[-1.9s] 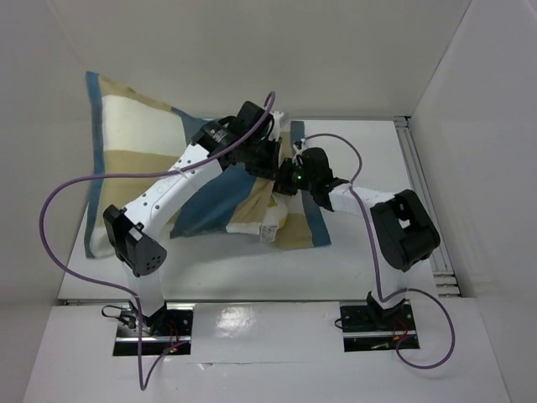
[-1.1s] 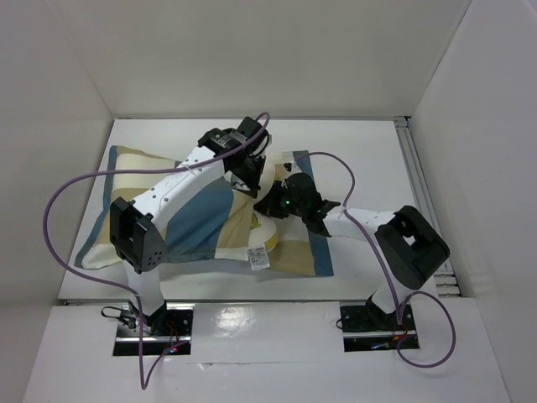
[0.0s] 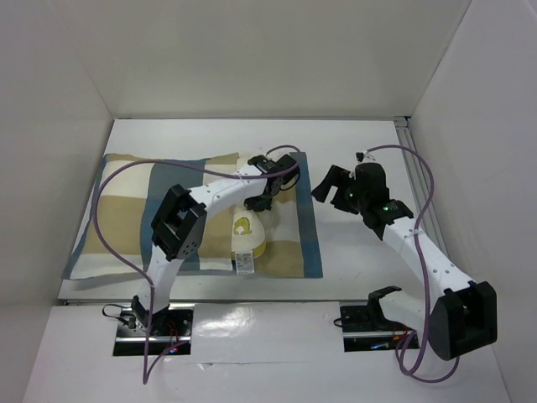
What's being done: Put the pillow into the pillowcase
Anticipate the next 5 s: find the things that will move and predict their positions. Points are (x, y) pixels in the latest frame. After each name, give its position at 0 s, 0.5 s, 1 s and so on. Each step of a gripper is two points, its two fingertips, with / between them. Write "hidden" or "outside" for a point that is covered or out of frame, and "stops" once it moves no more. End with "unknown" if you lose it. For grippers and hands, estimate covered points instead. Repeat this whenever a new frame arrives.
white pillow with yellow trim: (186, 215) (193, 192) (193, 190) (193, 193) (209, 191) (220, 188) (224, 183) (212, 180) (207, 173) stops
blue, tan and white checked pillowcase: (196, 216) (200, 202) (197, 202) (199, 204) (215, 204) (226, 202) (223, 192) (208, 185) (202, 180) stops
robot's left gripper: (250, 208)/(250, 208) (231, 167)/(231, 167) (233, 165)/(233, 165) (226, 167)/(226, 167) (235, 181)/(235, 181) (239, 183)/(239, 183) (252, 186)/(252, 186) (246, 190)/(246, 190) (240, 176)/(240, 176) (236, 166)/(236, 166) (235, 167)/(235, 167)
robot's right gripper: (313, 192)/(336, 200) (281, 186)/(283, 186) (232, 192)/(242, 192) (248, 191)/(248, 191) (280, 181)/(280, 181) (298, 187)/(298, 187) (307, 169)/(307, 170) (288, 182)/(302, 184) (268, 188)/(275, 190) (251, 178)/(264, 183) (253, 178)/(263, 181)

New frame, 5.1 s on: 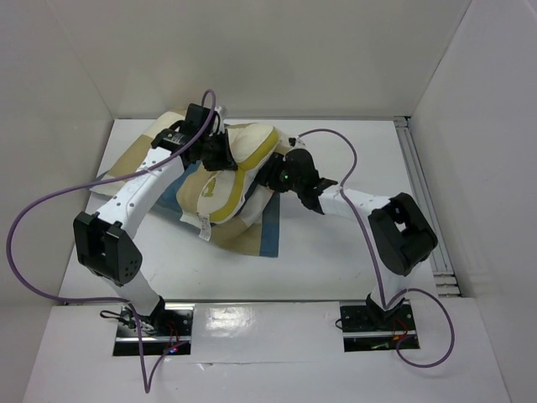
white pillow with yellow trim: (206, 170) (206, 170) (206, 170) (206, 170) (206, 171) (215, 171) (230, 171) (238, 172) (239, 173) (237, 178) (242, 178)
blue, tan and white checked pillowcase: (201, 178) (201, 179) (201, 179) (201, 179) (202, 179) (213, 177) (228, 175) (232, 176) (232, 176) (231, 175) (235, 174)
robot's left gripper: (234, 167)/(234, 167) (234, 167)/(234, 167) (234, 167)/(234, 167) (233, 167)/(233, 167) (233, 167)/(233, 167) (233, 177)/(233, 177) (250, 173)/(262, 175) (272, 150)/(296, 155) (291, 165)/(291, 165) (286, 193)/(286, 193) (288, 196)/(288, 196)
robot's right gripper: (254, 177)/(263, 180) (255, 178)/(263, 180) (252, 179)/(266, 184) (253, 173)/(265, 180) (255, 180)/(255, 180) (286, 182)/(286, 182) (299, 159)/(299, 159) (299, 161)/(299, 161) (301, 167)/(301, 167) (309, 175)/(309, 175) (318, 165)/(318, 165)

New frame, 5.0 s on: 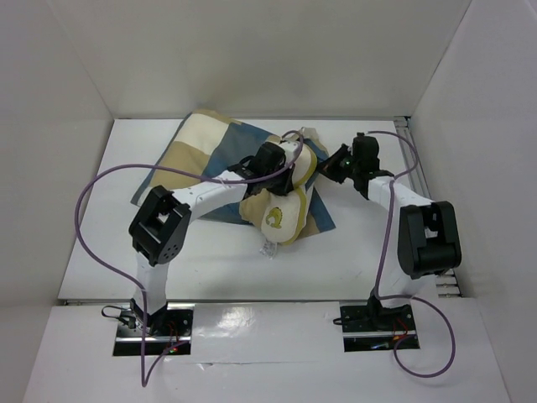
white pillow with yellow trim: (242, 178) (246, 177) (250, 176) (250, 174) (241, 178) (225, 188) (223, 189) (224, 187) (225, 186) (230, 184) (232, 184)
blue, tan and white checked pillowcase: (235, 174) (241, 174) (248, 174) (252, 172) (247, 178) (234, 191) (232, 193) (234, 192) (234, 191) (237, 191) (240, 190)
robot's left gripper: (287, 196)/(287, 196) (291, 195)/(291, 195) (292, 193)/(292, 193) (290, 186)/(290, 186) (286, 193)/(286, 193) (275, 212)/(275, 212) (268, 199)/(268, 199) (281, 178)/(286, 179) (292, 173)/(292, 173) (298, 190)/(298, 190) (288, 170)/(296, 169)
robot's right gripper: (317, 165)/(317, 165) (320, 157)/(320, 157) (316, 149)/(316, 149) (303, 134)/(303, 134) (291, 148)/(291, 148) (288, 185)/(288, 185) (291, 185)/(291, 185) (294, 182)/(294, 182) (295, 184)/(295, 184) (297, 183)/(297, 183) (305, 182)/(322, 182)

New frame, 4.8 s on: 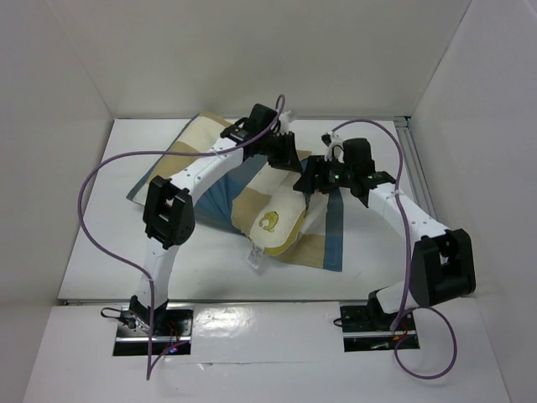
white pillow with yellow trim: (232, 184) (231, 184) (230, 183) (230, 173) (230, 164) (230, 162) stops
blue, tan and white checked pillowcase: (239, 190) (241, 190) (241, 186) (240, 177) (239, 171) (239, 168) (238, 165) stops
robot's left gripper: (300, 171)/(302, 171) (265, 197)/(284, 202) (273, 227)/(283, 234) (274, 198)/(274, 198) (267, 174)/(267, 174) (266, 169)/(266, 169) (266, 169)/(266, 169) (266, 165)/(266, 165) stops
robot's right gripper: (294, 187)/(309, 185) (319, 183)/(338, 187) (320, 205)/(339, 212) (312, 199)/(324, 206) (294, 181)/(303, 186) (285, 178)/(292, 183) (282, 173)/(291, 180) (283, 166)/(283, 166) (288, 162)/(304, 168) (291, 146)/(306, 154) (299, 150)/(299, 150)

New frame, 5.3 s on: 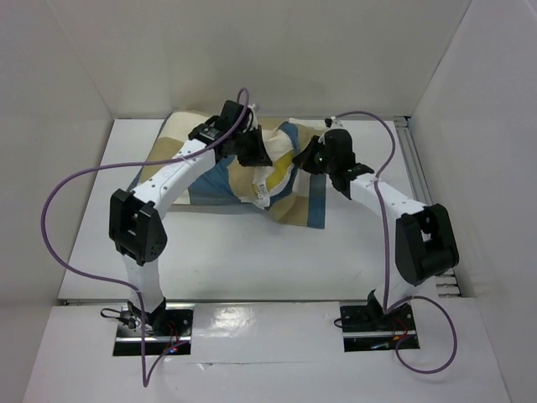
blue, tan and white checked pillowcase: (234, 167) (238, 167) (244, 172) (255, 195) (258, 198) (258, 198) (258, 198) (260, 190) (262, 181) (268, 181) (268, 181)
robot's left gripper: (269, 163)/(269, 163) (279, 173)/(279, 173) (286, 173)/(287, 173) (260, 175)/(277, 175) (257, 204)/(270, 207) (260, 195)/(260, 195) (252, 213)/(264, 217) (259, 215)/(270, 219) (284, 191)/(284, 191) (194, 175)/(217, 165) (155, 241)/(168, 218)
robot's right gripper: (293, 160)/(293, 160) (280, 186)/(280, 186) (286, 177)/(286, 177) (289, 188)/(289, 188) (290, 190)/(308, 192) (291, 198)/(315, 198) (287, 224)/(305, 227) (296, 226)/(296, 226) (305, 207)/(305, 207) (335, 186)/(358, 197) (332, 205)/(353, 217)

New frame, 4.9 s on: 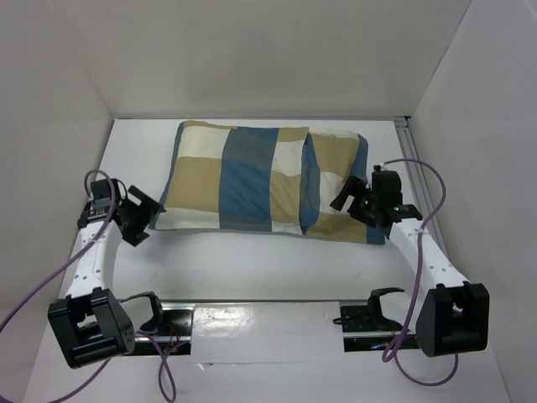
blue, tan and white checked pillowcase: (268, 181) (268, 181) (268, 181) (267, 181) (259, 181) (244, 180) (246, 188) (252, 187) (260, 185) (267, 197) (260, 204)
robot's left gripper: (148, 233)/(164, 210) (162, 226)/(167, 213) (160, 205)/(160, 205) (158, 203)/(158, 203) (147, 182)/(147, 182) (127, 142)/(127, 142) (136, 160)/(136, 160) (136, 160)/(136, 160) (133, 151)/(133, 151) (98, 114)/(98, 114) (151, 135)/(161, 120)
robot's right gripper: (332, 204)/(354, 215) (336, 209)/(357, 224) (348, 226)/(361, 250) (352, 226)/(356, 241) (377, 192)/(377, 192) (370, 156)/(377, 164) (341, 222)/(362, 239) (321, 239)/(339, 253) (338, 175)/(338, 175) (436, 135)/(436, 135) (338, 140)/(366, 150)

